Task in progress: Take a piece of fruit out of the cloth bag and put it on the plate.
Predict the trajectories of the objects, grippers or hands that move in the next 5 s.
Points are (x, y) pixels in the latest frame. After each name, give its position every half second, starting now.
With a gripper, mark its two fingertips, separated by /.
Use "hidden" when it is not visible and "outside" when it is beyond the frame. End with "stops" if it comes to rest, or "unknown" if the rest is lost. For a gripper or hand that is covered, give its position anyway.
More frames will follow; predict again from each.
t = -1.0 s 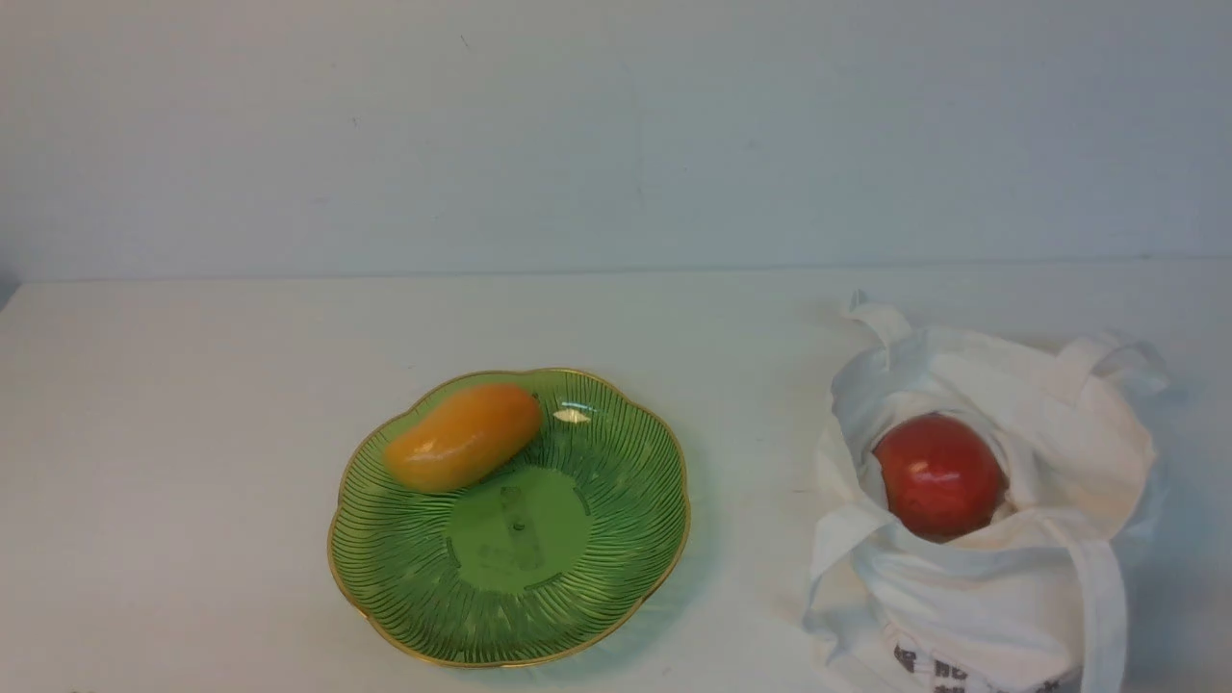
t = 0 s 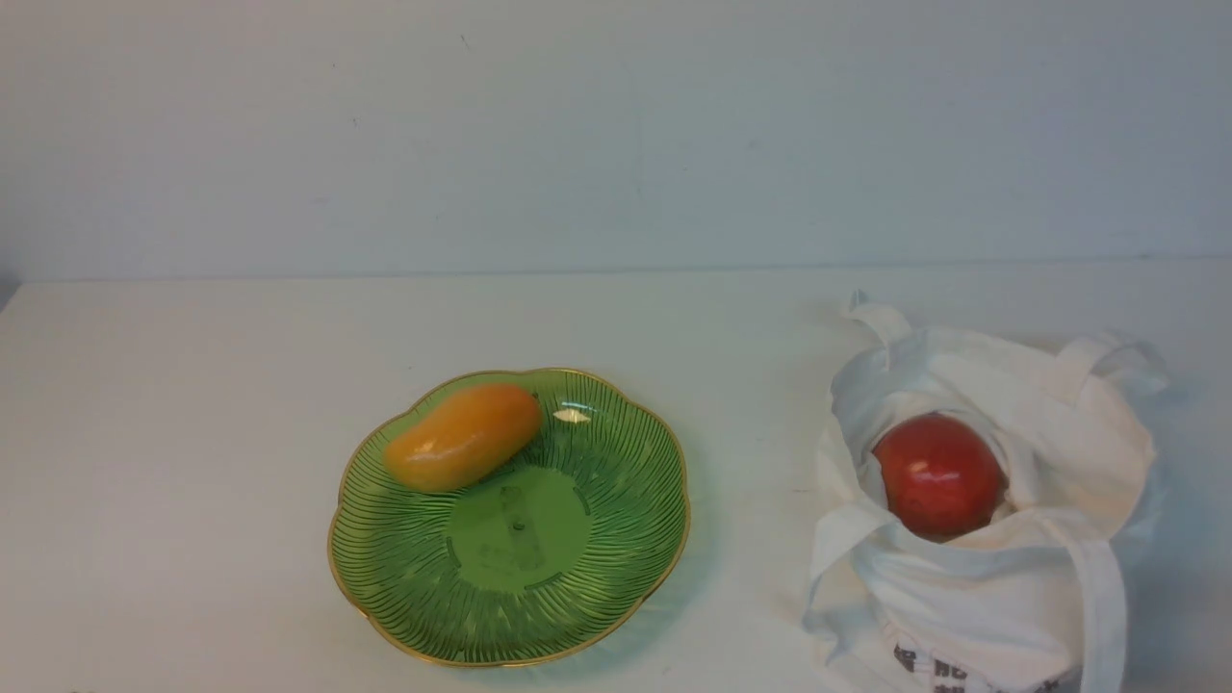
red apple: (939, 475) (939, 475) (939, 475) (939, 475) (939, 475) (939, 475) (939, 477) (939, 477) (937, 428) (936, 314) (907, 246)
robot's right gripper: outside outside outside outside outside (999, 473)/(1006, 472) (912, 414)/(978, 397) (894, 471)/(979, 451) (900, 471)/(979, 453) (955, 411)/(1042, 387) (811, 232)/(898, 225)

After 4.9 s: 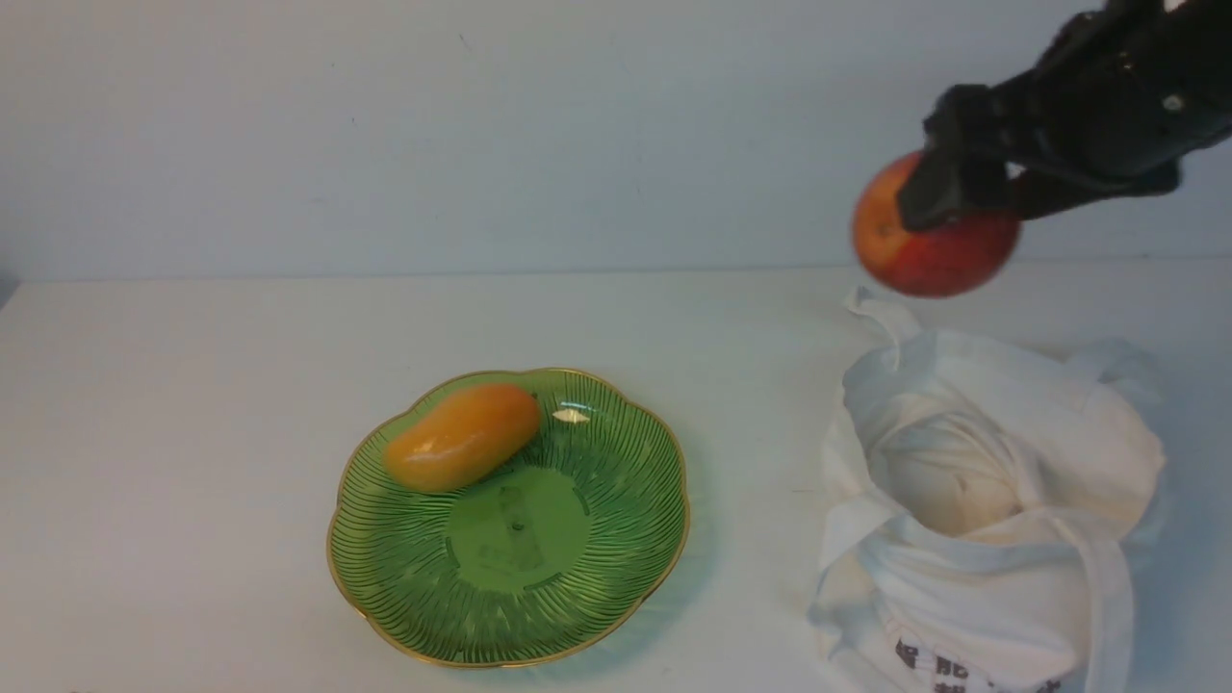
red apple: (936, 223) (791, 337) (647, 450) (560, 517) (559, 514) (555, 513) (570, 491) (572, 510) stops
robot's right gripper: (913, 213)/(1009, 203) (544, 451)/(616, 427) (543, 442)/(627, 404) (571, 248)/(624, 216) (844, 65)/(845, 65) outside (1186, 366)/(1186, 366) (1190, 365)/(1190, 365) outside outside outside

